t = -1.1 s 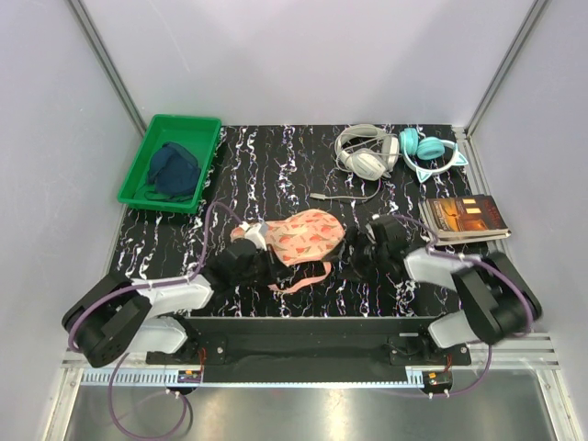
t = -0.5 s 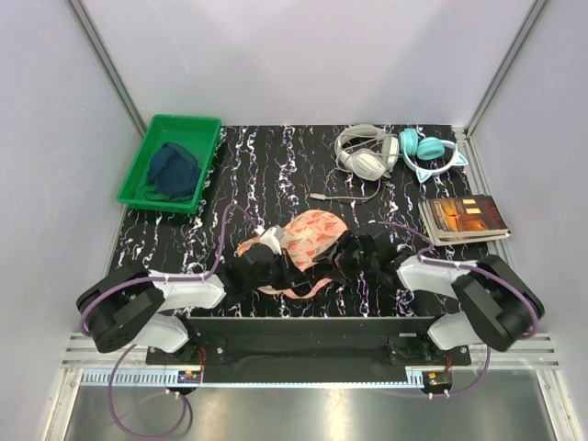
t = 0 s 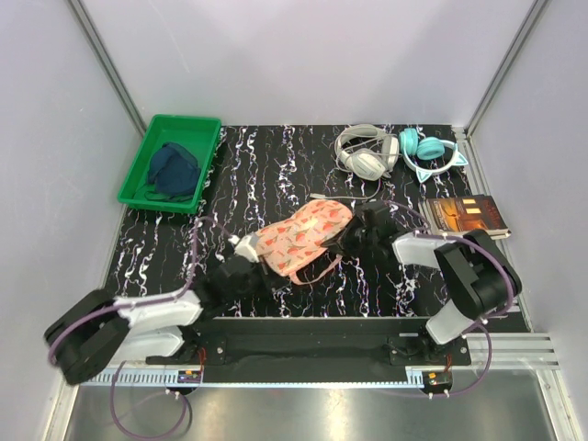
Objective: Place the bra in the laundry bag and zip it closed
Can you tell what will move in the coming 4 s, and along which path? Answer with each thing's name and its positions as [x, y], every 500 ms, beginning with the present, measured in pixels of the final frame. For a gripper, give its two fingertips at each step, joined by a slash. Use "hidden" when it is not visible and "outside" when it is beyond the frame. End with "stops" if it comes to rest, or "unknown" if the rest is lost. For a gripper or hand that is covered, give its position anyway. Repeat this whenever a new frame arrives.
pink patterned laundry bag: [301, 236] [298, 229] [309, 228] [310, 229] [297, 228] [297, 226] [296, 231] [294, 227] [294, 227]
robot's left gripper: [288, 281]/[288, 281] [291, 278]/[291, 278] [316, 279]/[316, 279] [314, 282]/[314, 282] [275, 273]/[275, 273] [303, 277]/[303, 277] [311, 279]/[311, 279] [290, 268]/[290, 268] [267, 260]/[285, 262]
robot's right gripper: [323, 246]/[323, 246] [310, 244]/[326, 256] [313, 265]/[324, 276] [317, 265]/[317, 265] [321, 256]/[321, 256] [317, 265]/[333, 281] [323, 267]/[323, 267] [321, 260]/[321, 260] [337, 264]/[361, 275]

